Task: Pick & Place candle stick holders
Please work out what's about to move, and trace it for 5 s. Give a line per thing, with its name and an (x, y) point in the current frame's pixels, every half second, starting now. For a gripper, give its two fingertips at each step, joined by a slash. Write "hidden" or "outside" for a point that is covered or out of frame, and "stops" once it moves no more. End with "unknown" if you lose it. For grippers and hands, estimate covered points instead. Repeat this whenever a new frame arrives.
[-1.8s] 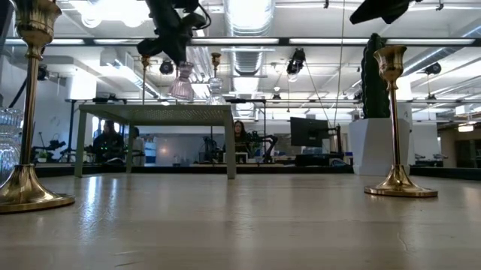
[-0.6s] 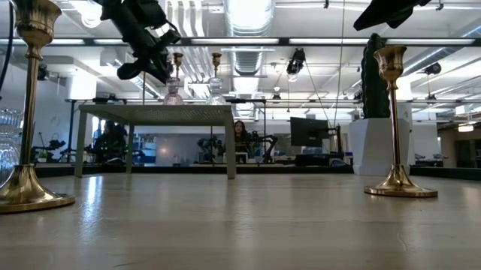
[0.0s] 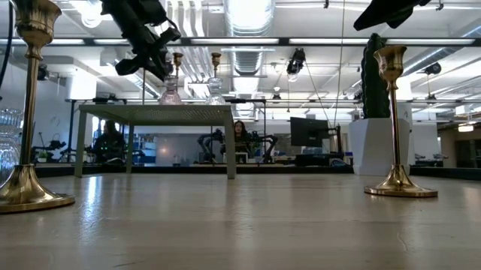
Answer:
robot's left gripper: (166, 80)/(167, 79) (168, 85)/(169, 84) (166, 84)/(167, 83) (163, 86)/(168, 83) (163, 82)/(172, 77) (148, 59)/(157, 52) (112, 17)/(120, 6) (74, 33)/(80, 21) (54, 58)/(55, 46) (22, 79)/(23, 66) (20, 73)/(19, 56)
robot's right gripper: (356, 29)/(356, 29) (356, 29)/(356, 29) (356, 29)/(356, 29) (356, 29)/(356, 29) (356, 29)/(356, 29) (358, 29)/(358, 29) (358, 29)/(358, 29) (349, 26)/(349, 26) (342, 17)/(342, 17) stops

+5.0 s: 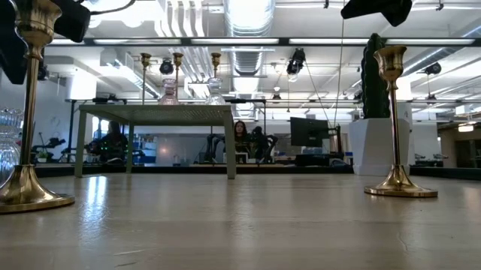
clear glass candle holder: (8, 148) (8, 148) (8, 148) (1, 149) (5, 118) (50, 90) (113, 67) (117, 77) (122, 88) stops
robot's left gripper: (20, 73)/(19, 56) (22, 93)/(17, 81) (4, 112)/outside outside outside (59, 47)/(59, 45) (114, 57)/(115, 55) (124, 81)/(126, 80) stops

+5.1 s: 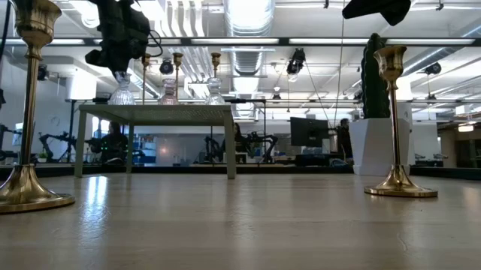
robot's left gripper: (121, 82)/(122, 81) (123, 82)/(124, 82) (122, 87)/(125, 85) (122, 87)/(126, 85) (119, 85)/(126, 82) (123, 50)/(129, 47) outside (100, 11)/(103, 4) outside outside outside
robot's right gripper: (344, 17)/(344, 17) (344, 17)/(344, 17) (344, 17)/(344, 17) (344, 17)/(344, 17) (344, 17)/(344, 17) (344, 17)/(344, 17) (344, 17)/(344, 17) (337, 4)/(337, 4) (337, 2)/(337, 2) (384, 9)/(384, 9) (450, 18)/(450, 18)

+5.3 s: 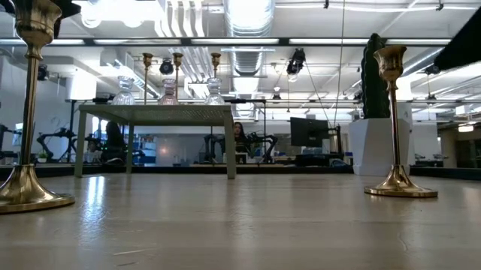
brass candlestick: (396, 124) (396, 124) (392, 125) (388, 127) (388, 127) (388, 127) (380, 59) (297, 36) (227, 19) (192, 16) (185, 18)
robot's left gripper: (85, 13)/(76, 3) (96, 14)/(89, 5) (109, 23)/(105, 15) (125, 28)/(119, 20) (143, 27)/(138, 20) (148, 30)/(142, 22) (149, 23)/(141, 13) (157, 20)/(148, 10) (169, 21)/(159, 9) (177, 10)/outside (194, 5)/outside
robot's right gripper: (437, 66)/(437, 66) (404, 117)/(406, 120) (372, 118)/(380, 121) (400, 113)/(407, 117) (386, 114)/(394, 117) (366, 115)/(369, 116) (360, 58)/(360, 58) outside outside outside outside

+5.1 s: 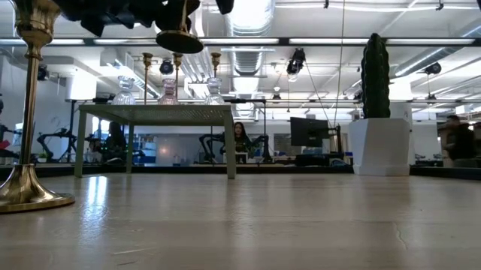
brass candlestick: (183, 18) (182, 19) (187, 27) (186, 41) (185, 55) (184, 70) (189, 76) stops
robot's left gripper: (196, 2)/outside outside (196, 10)/(195, 9) (197, 38)/(197, 37) (182, 56)/(183, 56) (187, 69)/(188, 69) (193, 81)/(194, 80) (191, 80)/(193, 79) (188, 83)/(192, 81) (186, 73)/(192, 70) (177, 67)/(183, 64)
robot's right gripper: outside outside outside (266, 19)/(268, 26) (284, 15)/(286, 23) stops

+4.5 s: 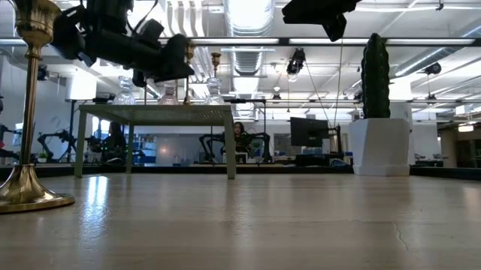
robot's left gripper: (186, 73)/(192, 70) (177, 67)/(183, 64) (169, 59)/(172, 54) (149, 64)/(149, 64) (136, 81)/(136, 81) (130, 84)/(130, 84) (130, 85)/(130, 85) (132, 89)/(132, 89) (132, 92)/(132, 92) (150, 78)/(150, 78) (135, 50)/(135, 50)
robot's right gripper: (284, 15)/(285, 20) (284, 15)/(285, 21) (286, 18)/(287, 24) (290, 31)/(290, 36) (290, 31)/(290, 36) (290, 31)/(290, 35) (289, 30)/(290, 34) (289, 30)/(290, 34) (290, 31)/(290, 34) (290, 31)/(290, 34) (301, 40)/(301, 43)

